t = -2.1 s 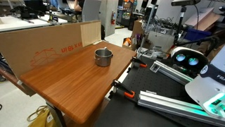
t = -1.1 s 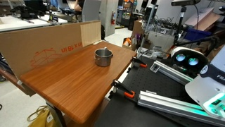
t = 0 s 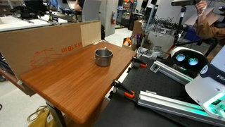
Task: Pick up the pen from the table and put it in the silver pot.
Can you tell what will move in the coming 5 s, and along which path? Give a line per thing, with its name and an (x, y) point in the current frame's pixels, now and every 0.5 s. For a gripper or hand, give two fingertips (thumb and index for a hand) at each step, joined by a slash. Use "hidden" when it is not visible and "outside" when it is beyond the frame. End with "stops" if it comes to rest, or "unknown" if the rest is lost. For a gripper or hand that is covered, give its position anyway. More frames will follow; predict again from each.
human hand holding a controller: (205, 3)/(202, 2) (199, 12)/(194, 12) (191, 23)/(186, 22) (186, 32)/(181, 32) (185, 36)/(180, 37) outside outside outside outside outside outside
gripper: (152, 4)/(144, 7) (150, 4)/(142, 6) (140, 13)/(131, 11) (129, 23)/(119, 20) (123, 30)/(113, 29) (120, 38)/(110, 38) (119, 43)/(108, 44) (118, 48)/(106, 48) (115, 49)/(103, 49) (111, 50)/(104, 51) (110, 50)/(107, 50)

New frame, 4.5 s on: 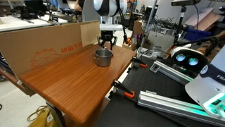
white marker pen with black cap: (109, 52) (109, 52) (109, 52) (109, 52) (109, 52) (109, 52) (109, 52) (110, 51) (111, 51) (111, 50) (109, 44)
human hand holding a controller: outside outside (190, 35)/(184, 35) (190, 36)/(185, 37) (190, 40)/(185, 41) (190, 43)/(185, 44) outside outside outside (190, 39)/(184, 40) (191, 31)/(185, 32)
gripper: (111, 50)/(104, 51) (110, 50)/(107, 50) (109, 46)/(106, 46) (112, 39)/(109, 39) (118, 40)/(108, 40) (117, 43)/(106, 44) (116, 48)/(105, 49) (112, 49)/(105, 50) (110, 49)/(108, 49) (110, 48)/(107, 48) (110, 37)/(107, 38)

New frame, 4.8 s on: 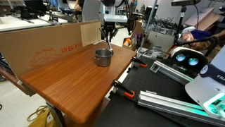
white marker pen with black cap: (110, 47) (107, 39) (108, 40) (109, 39) (109, 41) (109, 44) (108, 50) (103, 53) stops
human hand holding a controller: (189, 34)/(183, 35) (193, 28)/(187, 28) (195, 24)/(189, 23) (197, 20)/(192, 19) (198, 20)/(192, 20) (193, 29)/(187, 28) (189, 35)/(183, 36) (189, 35)/(183, 36) (189, 34)/(183, 35) (191, 29)/(185, 30) (194, 20)/(188, 20)
gripper: (110, 42)/(107, 42) (110, 34)/(108, 34) (111, 33)/(108, 32) (112, 30)/(109, 30) (113, 31)/(110, 31) (112, 33)/(109, 34) (110, 40)/(107, 41) (109, 42)/(103, 43) (112, 38)/(100, 41) (112, 38)/(100, 41) (115, 30)/(104, 32)

